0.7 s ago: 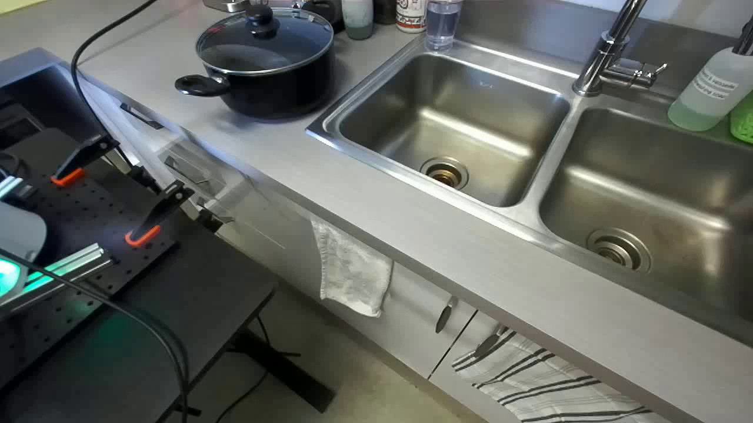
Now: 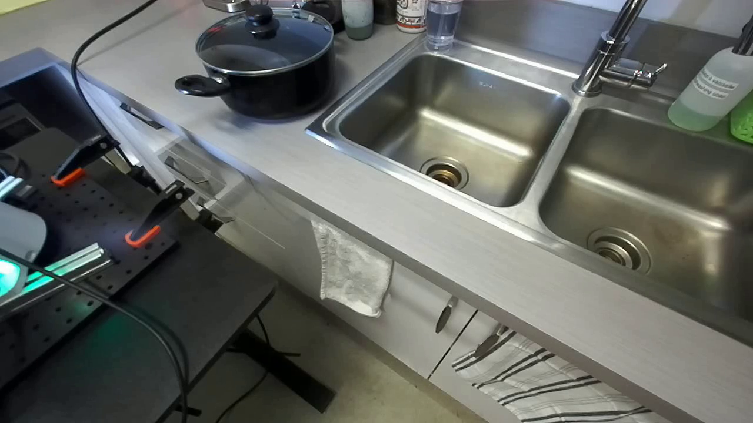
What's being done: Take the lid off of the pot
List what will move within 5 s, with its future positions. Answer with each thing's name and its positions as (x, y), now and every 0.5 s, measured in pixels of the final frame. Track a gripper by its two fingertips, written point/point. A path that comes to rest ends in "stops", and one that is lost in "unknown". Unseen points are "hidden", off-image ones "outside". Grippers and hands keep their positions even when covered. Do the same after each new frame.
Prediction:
glass pot lid with black knob: (265, 39) (265, 39) (265, 39) (265, 39) (265, 39) (266, 38) (270, 37) (268, 32) (247, 26) (215, 19) (172, 20)

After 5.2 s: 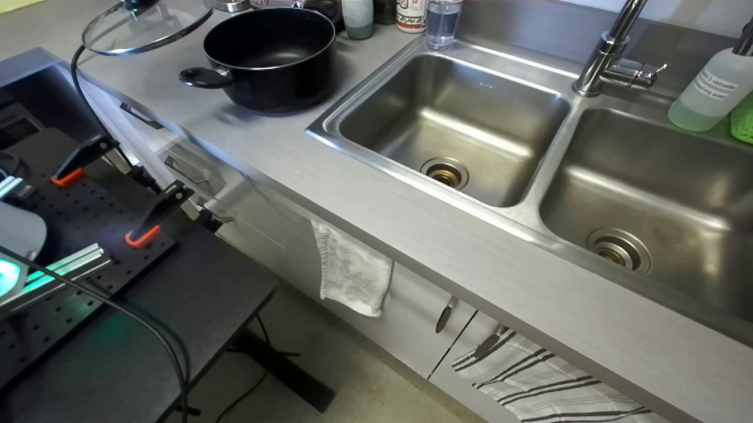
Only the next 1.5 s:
glass pot lid with black knob: (148, 22) (115, 37) (136, 58) (160, 79)
robot gripper: (129, 5)/(153, 0) (93, 23)/(119, 15) (116, 44)/(142, 37) (143, 65)/(169, 58)

